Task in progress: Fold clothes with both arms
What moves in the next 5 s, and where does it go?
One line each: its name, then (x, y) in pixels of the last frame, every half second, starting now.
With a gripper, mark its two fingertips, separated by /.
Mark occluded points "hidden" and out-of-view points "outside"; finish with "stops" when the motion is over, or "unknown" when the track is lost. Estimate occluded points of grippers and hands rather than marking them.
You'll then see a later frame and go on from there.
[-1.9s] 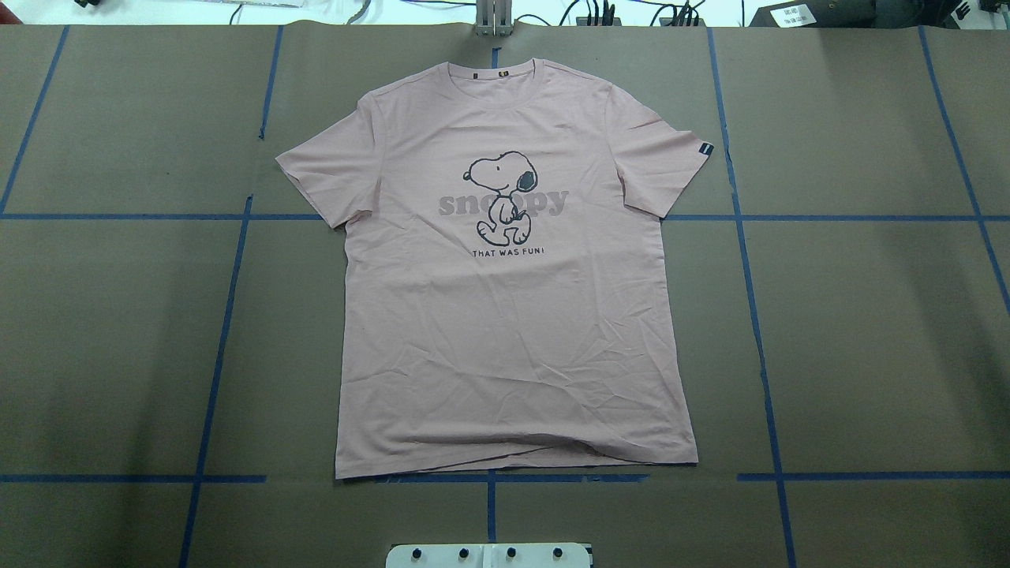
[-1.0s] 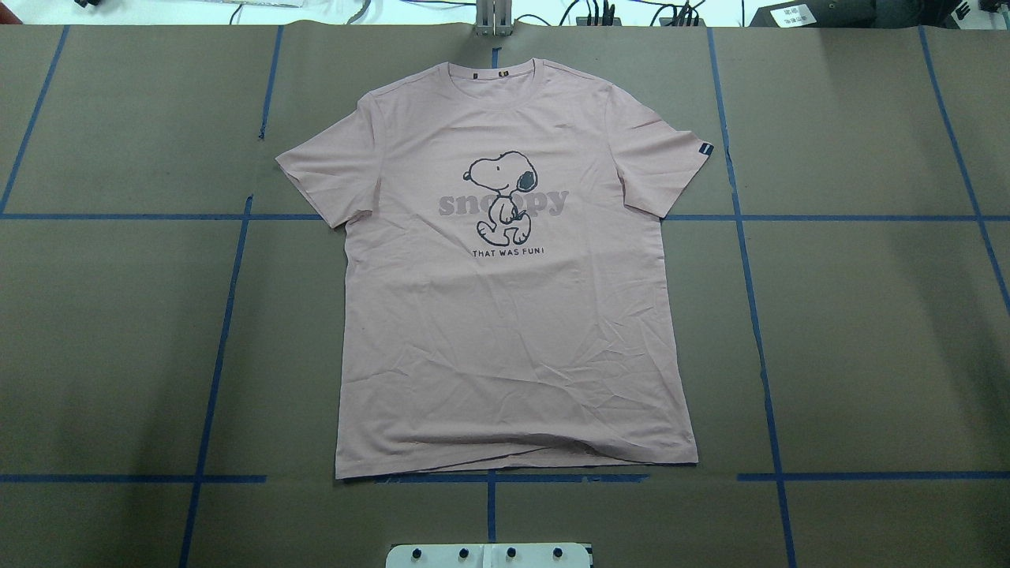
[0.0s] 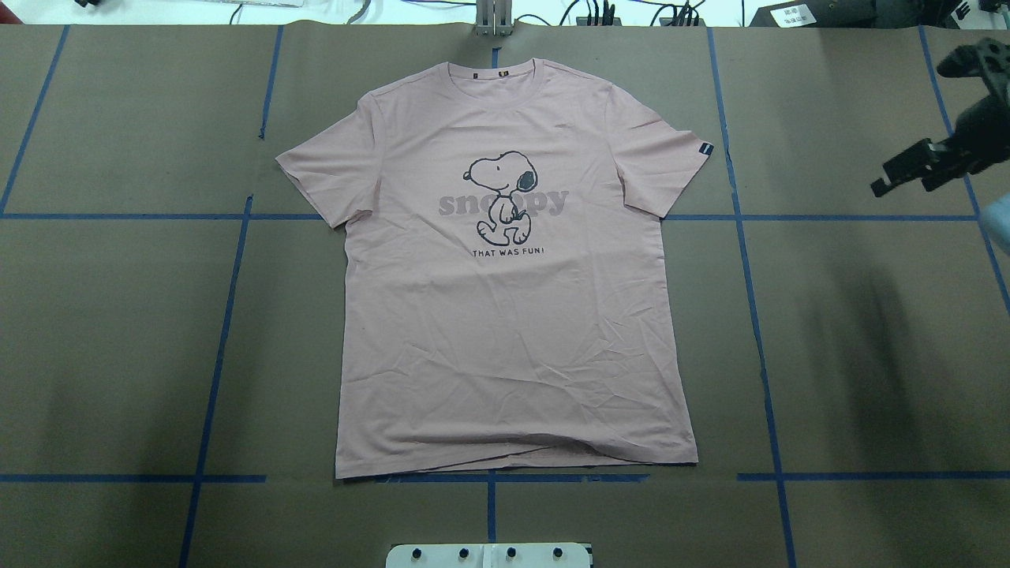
robot's right gripper: (873, 190)/(920, 185) (738, 136)/(790, 140) (684, 132)/(727, 138) (690, 135)/(728, 140) (691, 145)/(719, 148) (697, 146)/(720, 148) (708, 147)/(709, 147) (704, 143)/(704, 143) (696, 142)/(715, 145) (693, 144)/(723, 148) (703, 148)/(714, 149)

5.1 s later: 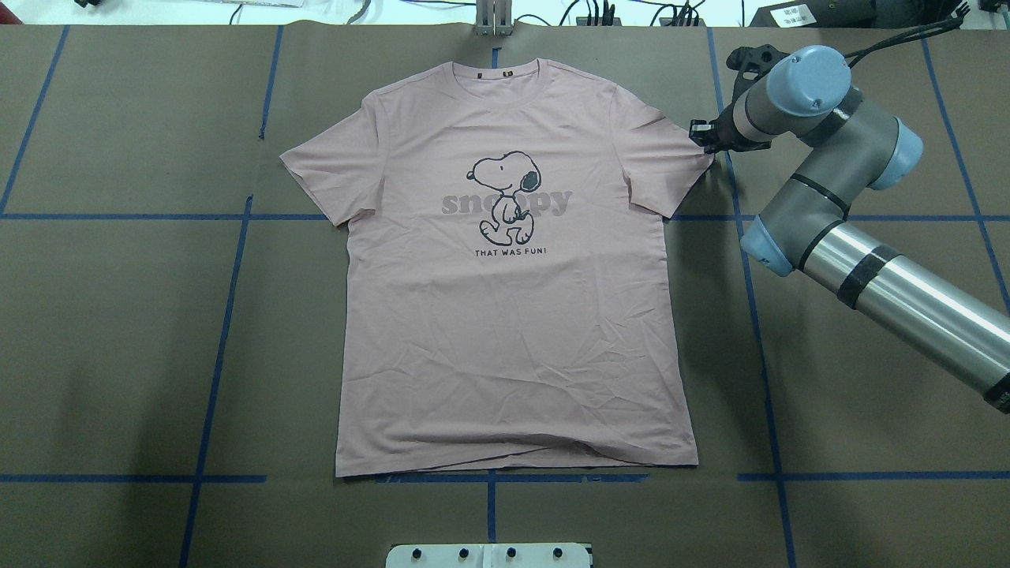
robot's left gripper: outside outside outside outside outside (81, 164)/(133, 157) (233, 163)/(283, 155) (257, 160)/(300, 154) (268, 161)/(303, 157) (272, 161)/(302, 158) (279, 163)/(300, 161)
robot's right gripper: (705, 148)/(710, 148) (686, 136)/(687, 136) (606, 133)/(607, 134) (581, 150)/(582, 150) (565, 142)/(588, 145) (569, 148)/(621, 157) (621, 156)/(673, 167) (651, 155)/(704, 168) stops

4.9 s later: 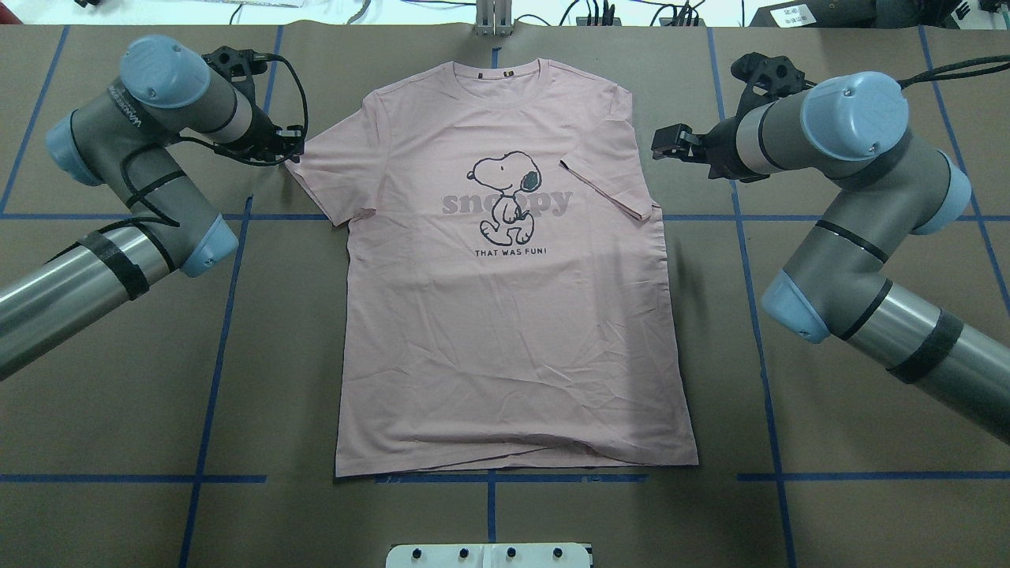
robot's left gripper: (278, 163)/(300, 161) (282, 163)/(299, 161) (297, 153)/(297, 153) (355, 176)/(355, 176) (410, 163)/(410, 163) (420, 148)/(420, 148) (429, 143)/(429, 143) (411, 151)/(445, 136) (377, 177)/(414, 161) (363, 193)/(402, 176) (357, 197)/(396, 181)
robot's right gripper: (656, 154)/(707, 171) (656, 153)/(707, 171) (656, 154)/(707, 171) (660, 165)/(711, 182) (667, 163)/(718, 179) (667, 163)/(718, 179) (666, 163)/(717, 180) (643, 183)/(695, 197) (618, 273)/(669, 290) (650, 367)/(701, 396) (671, 438)/(715, 466)

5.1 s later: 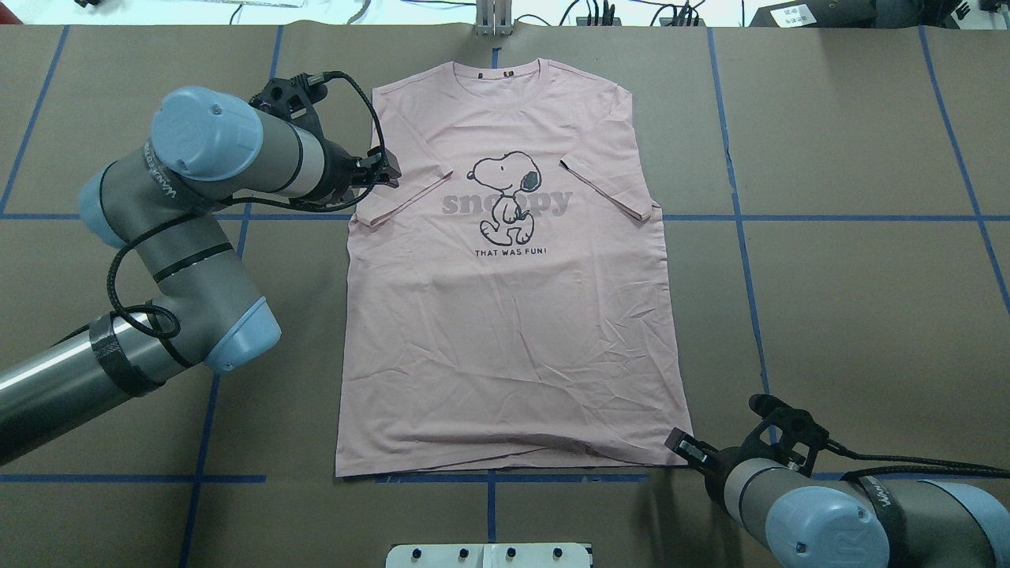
robot's left gripper: (357, 197)/(396, 181) (351, 200)/(390, 185) (349, 203)/(388, 187) (348, 203)/(387, 187) (352, 208)/(392, 190) (369, 336)/(412, 313) (333, 453)/(372, 431) (323, 478)/(362, 457) (324, 480)/(362, 460) (332, 479)/(356, 466) (358, 472)/(359, 472)
robot's right gripper: (676, 440)/(720, 468) (683, 448)/(717, 472) (673, 450)/(705, 472) (686, 456)/(688, 457) (687, 445)/(688, 445) stops

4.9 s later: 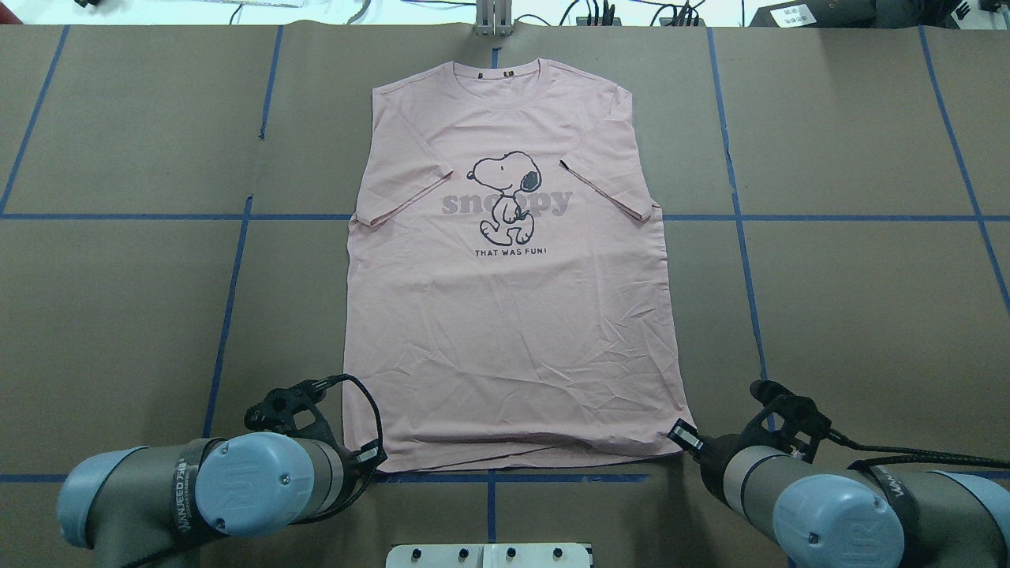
pink Snoopy T-shirt: (510, 276) (511, 279) (511, 277) (511, 274) (506, 249) (509, 222) (509, 213) (507, 209) (507, 205) stops
robot's left gripper: (357, 472)/(357, 472) (357, 474)/(357, 473) (323, 498)/(324, 497) (326, 456)/(327, 455) (325, 278)/(326, 278) (342, 201)/(342, 201) (348, 157)/(348, 156) (352, 144)/(353, 144) stops
robot's right gripper: (688, 441)/(689, 442) (691, 455)/(692, 455) (710, 485)/(711, 485) (714, 432)/(715, 433) (675, 281)/(675, 281) (672, 172)/(673, 172) (662, 134)/(662, 134) (650, 130)/(650, 130) (647, 123)/(647, 123) (643, 111)/(644, 112) (634, 108)/(645, 114)

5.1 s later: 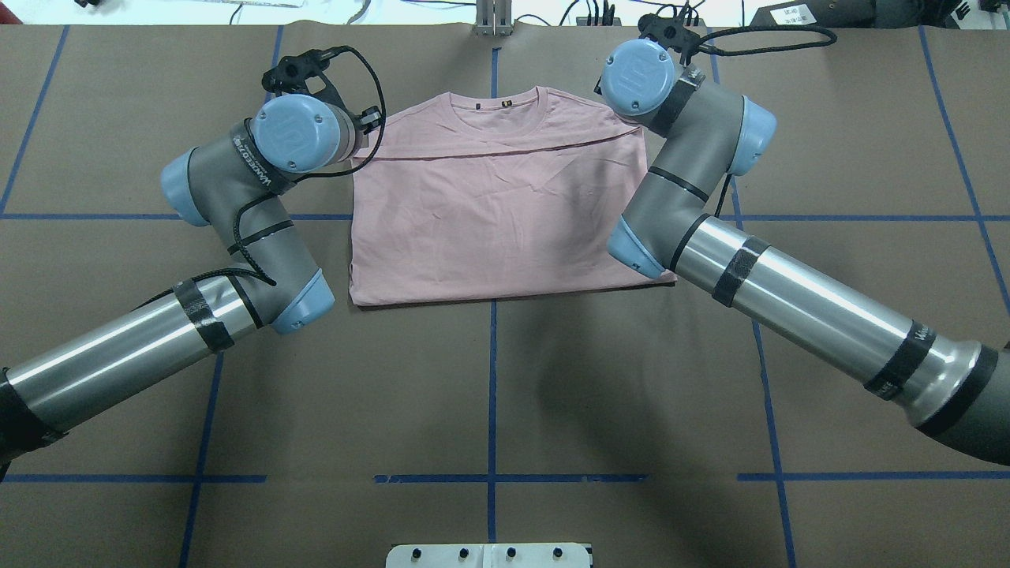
pink Snoopy T-shirt: (507, 200) (507, 200) (507, 200) (507, 200) (507, 200) (507, 200) (507, 202) (519, 217) (565, 306) (588, 368) (584, 371)
robot's left gripper: (353, 137)/(358, 135) (361, 144)/(374, 136) (367, 142)/(380, 133) (369, 141)/(382, 132) (369, 141)/(382, 131) (368, 141)/(383, 131) (369, 141)/(383, 130) (372, 137)/(387, 126) (381, 143)/(395, 131) (379, 174)/(396, 160) (378, 270)/(403, 251)
robot's right gripper: (630, 106)/(647, 114) (623, 143)/(649, 157) (651, 231)/(678, 248) (652, 250)/(682, 272) (649, 252)/(680, 274) (653, 254)/(681, 274) (669, 265)/(670, 265) (684, 303)/(685, 304) (672, 464)/(672, 464) (662, 555)/(682, 566) (655, 426)/(710, 467)

